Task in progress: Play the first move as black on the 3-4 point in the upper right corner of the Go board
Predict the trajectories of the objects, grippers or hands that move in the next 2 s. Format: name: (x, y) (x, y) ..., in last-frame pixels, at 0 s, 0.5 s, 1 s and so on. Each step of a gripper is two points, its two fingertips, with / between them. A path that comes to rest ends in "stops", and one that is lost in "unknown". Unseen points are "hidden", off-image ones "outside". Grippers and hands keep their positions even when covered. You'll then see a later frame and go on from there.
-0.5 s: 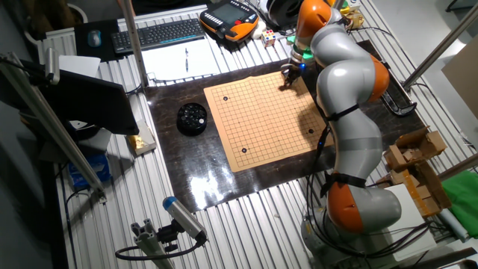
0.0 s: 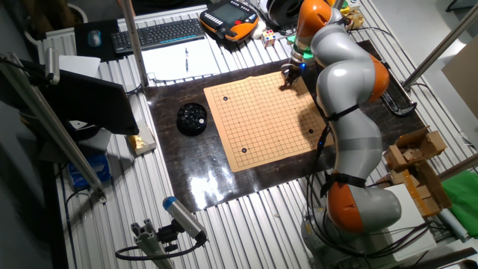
gripper: (284, 84)/(287, 83) (284, 84)/(287, 83) (286, 78)/(287, 78) (283, 75)/(283, 75) (277, 76)/(277, 76)

